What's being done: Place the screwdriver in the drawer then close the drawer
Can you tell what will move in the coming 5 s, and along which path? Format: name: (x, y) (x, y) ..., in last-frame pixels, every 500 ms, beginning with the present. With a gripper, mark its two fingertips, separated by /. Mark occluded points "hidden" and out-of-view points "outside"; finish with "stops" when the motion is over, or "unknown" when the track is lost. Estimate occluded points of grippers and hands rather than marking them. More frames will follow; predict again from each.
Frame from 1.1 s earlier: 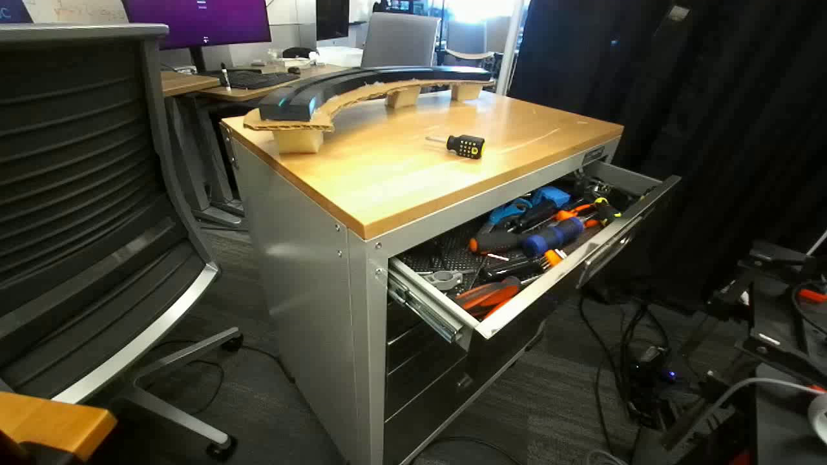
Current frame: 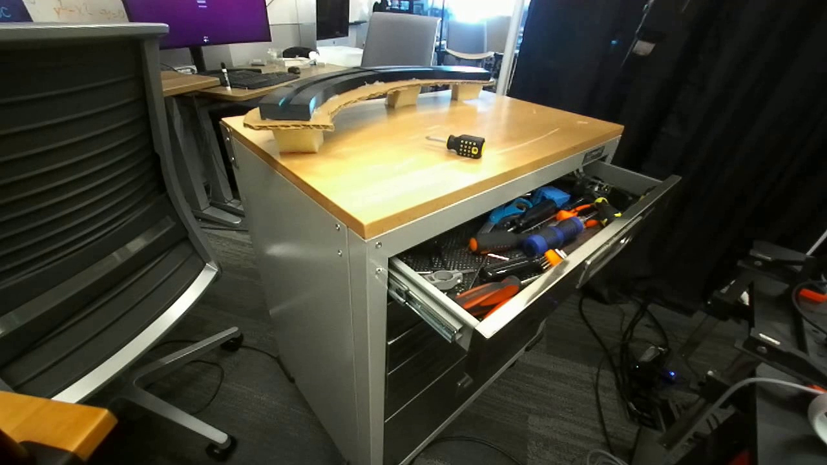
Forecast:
black and yellow stubby screwdriver: (460, 145) (460, 145) (460, 145) (460, 145) (493, 159) (535, 178) (576, 196) (533, 231) (520, 259) stops
gripper: (633, 58)/(628, 75) (545, 84)/(529, 108) (500, 101)/(477, 123) (462, 142)/(438, 161) (456, 141)/(447, 148) (499, 155)/(498, 157) (534, 204)/(535, 208) (500, 223)/(500, 229) (526, 207)/(521, 240) (615, 176)/(599, 221) (641, 251)/(633, 273)

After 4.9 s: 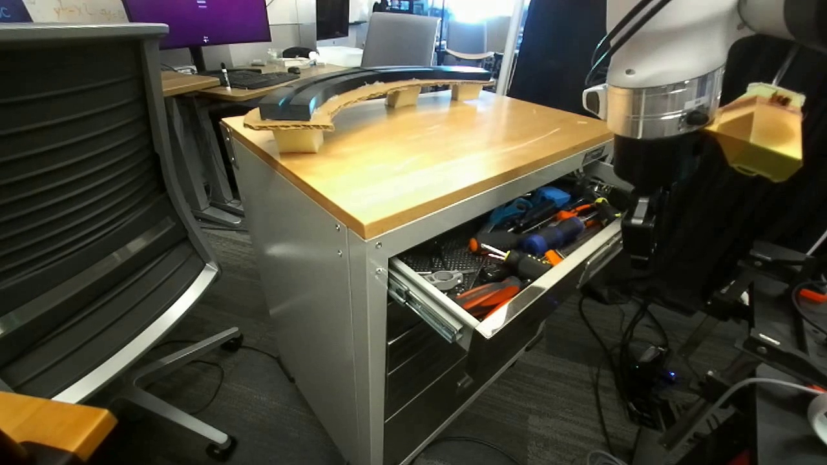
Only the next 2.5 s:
black-fronted metal tool drawer: (532, 249) (518, 242) (491, 226) (476, 216) stops
gripper: (649, 241)/(640, 266) (578, 273)/(577, 275) (517, 235)/(513, 238) (492, 224)/(488, 227) (537, 176)/(516, 199) (578, 129)/(557, 165)

